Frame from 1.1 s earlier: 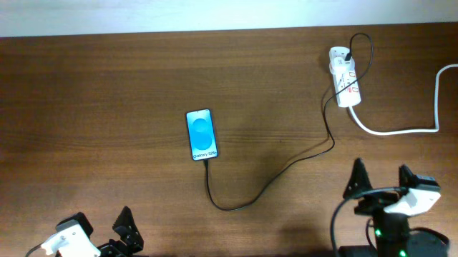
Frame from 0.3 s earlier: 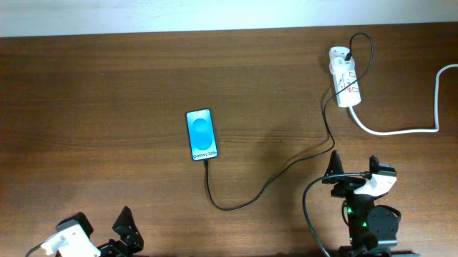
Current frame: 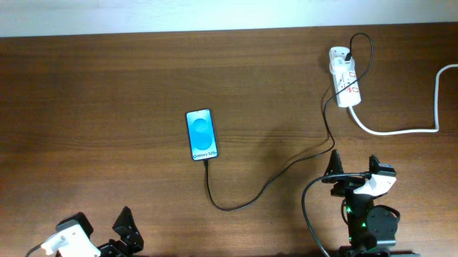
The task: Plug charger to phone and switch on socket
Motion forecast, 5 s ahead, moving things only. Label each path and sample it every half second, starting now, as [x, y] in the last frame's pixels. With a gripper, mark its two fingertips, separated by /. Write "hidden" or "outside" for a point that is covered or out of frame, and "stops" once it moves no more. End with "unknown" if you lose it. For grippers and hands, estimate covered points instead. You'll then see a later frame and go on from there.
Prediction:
robot's left gripper: [89, 227]/[128, 209] [89, 227]/[128, 209] [89, 227]/[128, 209] [96, 196]/[131, 181] [119, 174]/[150, 162] [112, 170]/[147, 159] [116, 164]/[154, 159] [116, 164]/[155, 160] [108, 166]/[147, 160] stops

